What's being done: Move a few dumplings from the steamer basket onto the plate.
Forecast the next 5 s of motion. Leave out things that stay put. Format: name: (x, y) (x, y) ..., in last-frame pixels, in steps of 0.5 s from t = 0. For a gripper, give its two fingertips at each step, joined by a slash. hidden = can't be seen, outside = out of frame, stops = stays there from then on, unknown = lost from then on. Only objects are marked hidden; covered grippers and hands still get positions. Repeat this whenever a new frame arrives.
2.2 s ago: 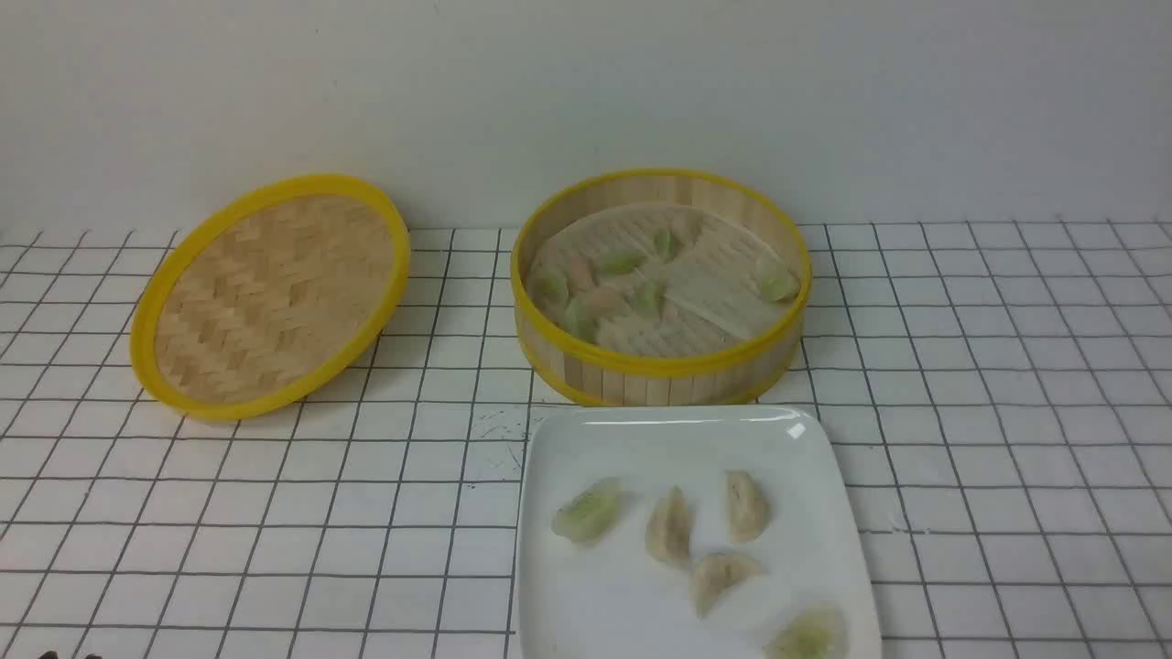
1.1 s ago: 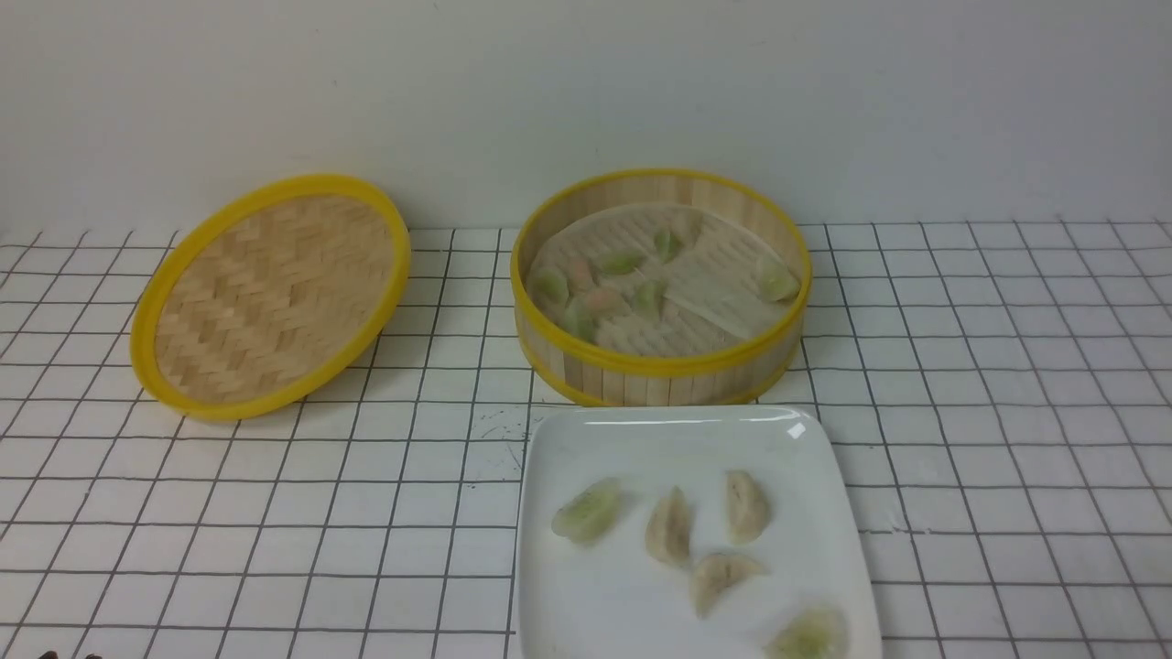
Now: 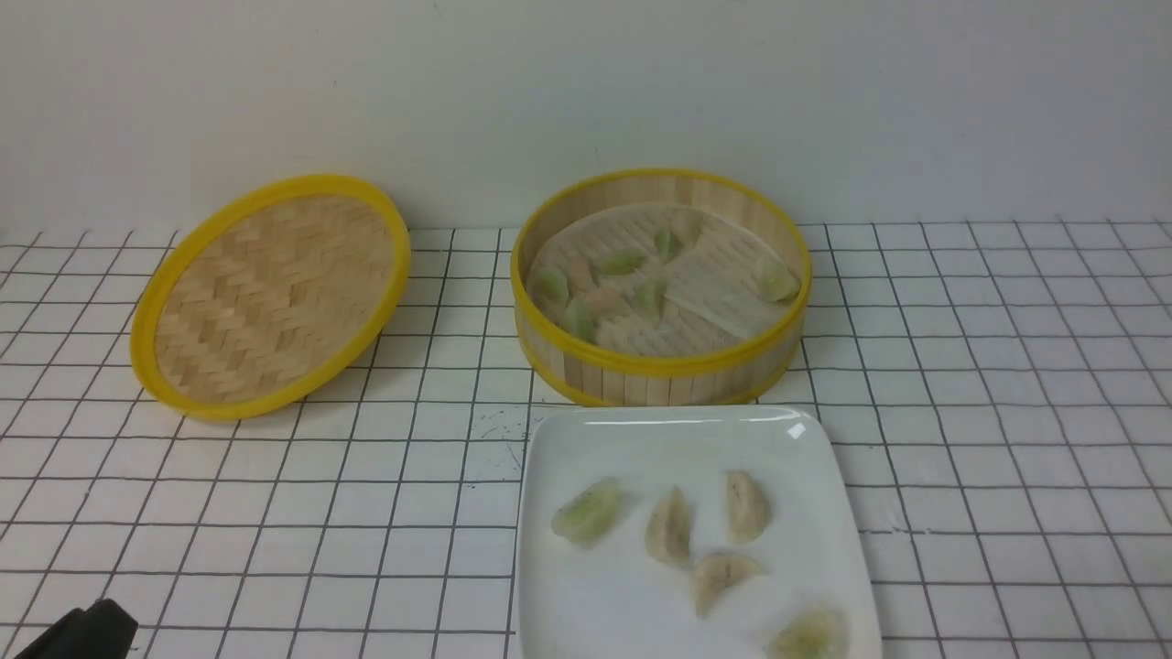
robot's left gripper: (99, 627)/(120, 623) (123, 608)/(137, 602) (188, 641)/(202, 637) (220, 621)/(264, 648) (223, 392)/(270, 411) (326, 211)/(358, 237) (466, 237)/(487, 264) (540, 192)/(569, 206) (570, 282)/(596, 296) (548, 268)/(573, 284) (578, 300)/(602, 317)

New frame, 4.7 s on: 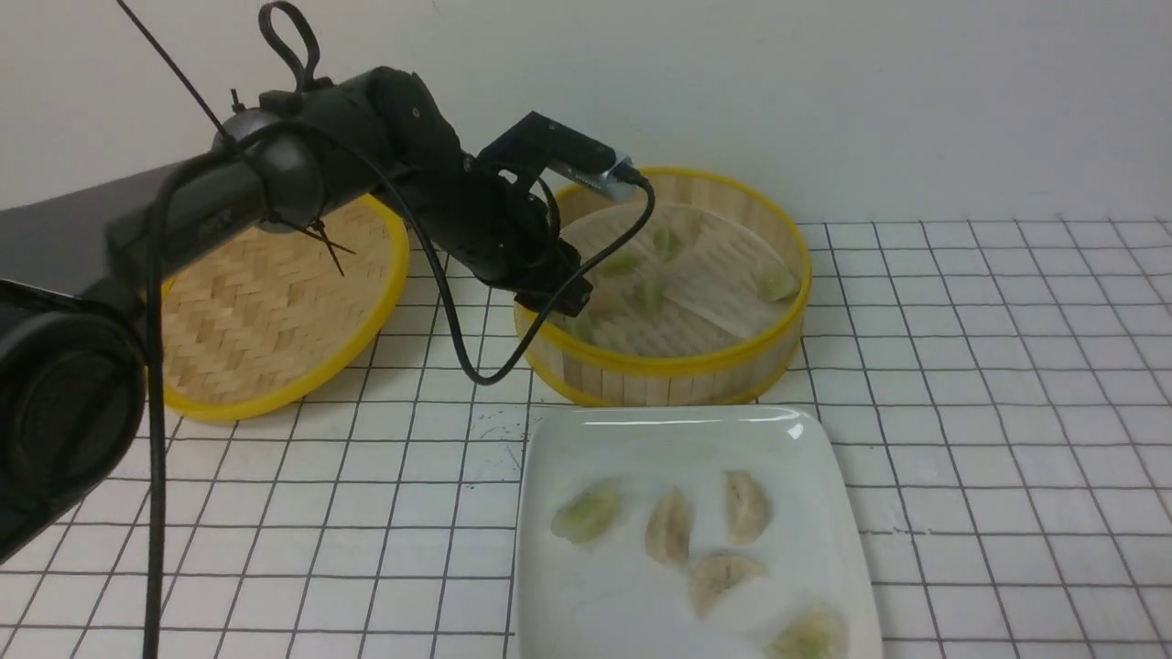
green dumpling: (580, 322) (580, 322) (580, 326) (583, 330) (590, 308) (592, 271) (608, 282) (672, 329) (671, 400) (672, 455) (674, 468)
robot's left gripper: (557, 286)/(582, 302) (572, 294)/(595, 312) (567, 305)/(590, 324) (575, 311)/(596, 328) (586, 300)/(590, 303) (598, 243)/(601, 245) (628, 256)/(631, 257) (704, 307)/(707, 310) (686, 386)/(689, 389) (701, 423)/(704, 425) (697, 450)/(700, 452)

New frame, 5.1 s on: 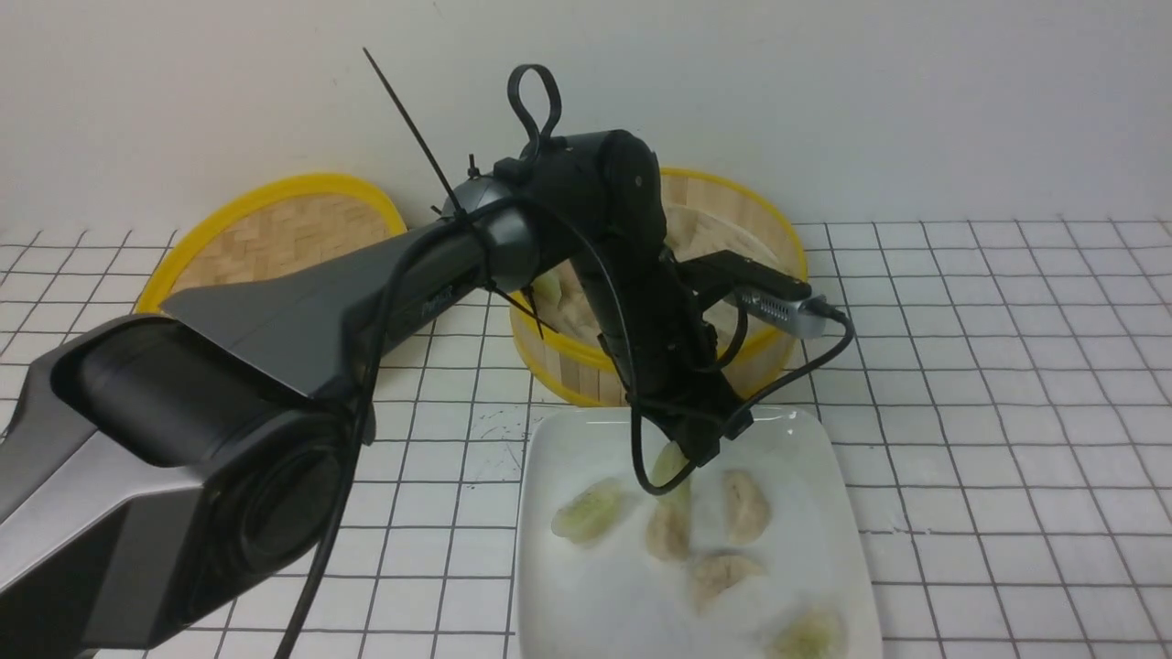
green dumpling: (674, 469) (705, 478) (716, 502) stops
robot's left gripper: (699, 450)/(701, 453) (731, 448)/(733, 450) (741, 475)/(743, 476) (734, 467)/(747, 475) (762, 381)/(780, 392) (658, 264)/(677, 279) (567, 216)/(585, 228) (573, 230)/(590, 241) (578, 240)/(593, 249) (601, 270)/(610, 283) (599, 283)/(611, 300)

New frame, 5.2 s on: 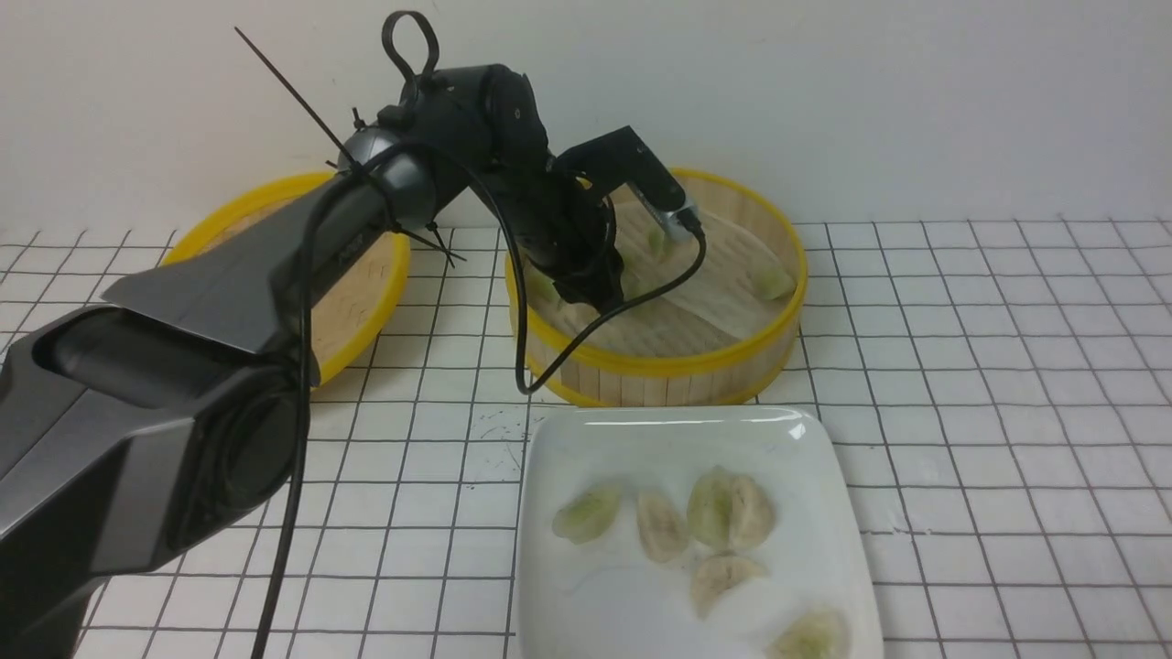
pink dumpling: (599, 302) (599, 302) (599, 302) (598, 305) (595, 309) (592, 298) (593, 254) (609, 216) (617, 231) (595, 322) (594, 524)
robot's left gripper: (599, 280)/(612, 299) (599, 279)/(612, 298) (595, 281)/(614, 309) (591, 291)/(610, 319) (592, 290)/(611, 316) (597, 296)/(606, 309) (593, 208)/(605, 222) (649, 195)/(665, 204) (620, 206)/(640, 213) (592, 301)/(616, 308) (556, 530)/(577, 540)

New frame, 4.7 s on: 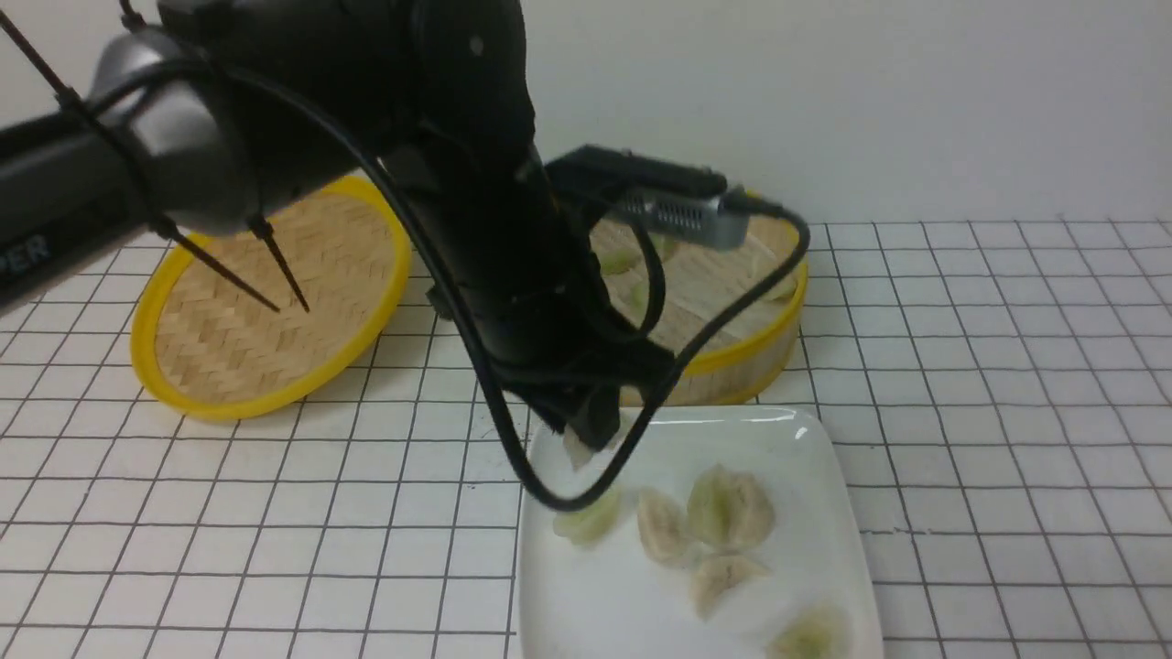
pink dumpling: (590, 439) (597, 580) (614, 601) (622, 610) stops
robot's left gripper: (581, 399)/(604, 409) (586, 561)/(606, 571) (614, 583)/(632, 594) (614, 596)/(632, 607) (605, 585)/(646, 612) (594, 341)/(640, 381) (618, 156)/(672, 193) (595, 108)/(636, 149) outside outside/(156, 7) (404, 151)/(440, 169)

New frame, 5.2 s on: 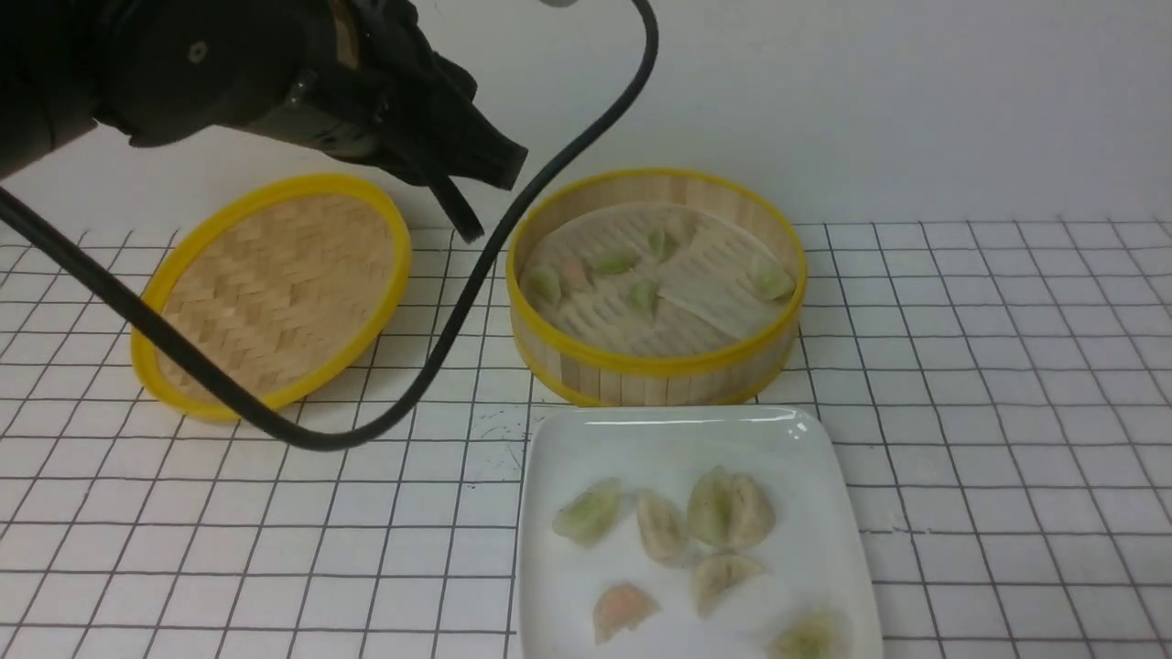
robot's left gripper: (418, 112)/(455, 131) (293, 158)/(335, 176) (102, 133)/(156, 148) outside outside/(6, 251) (13, 555)/(60, 554) outside/(36, 651) outside outside outside outside

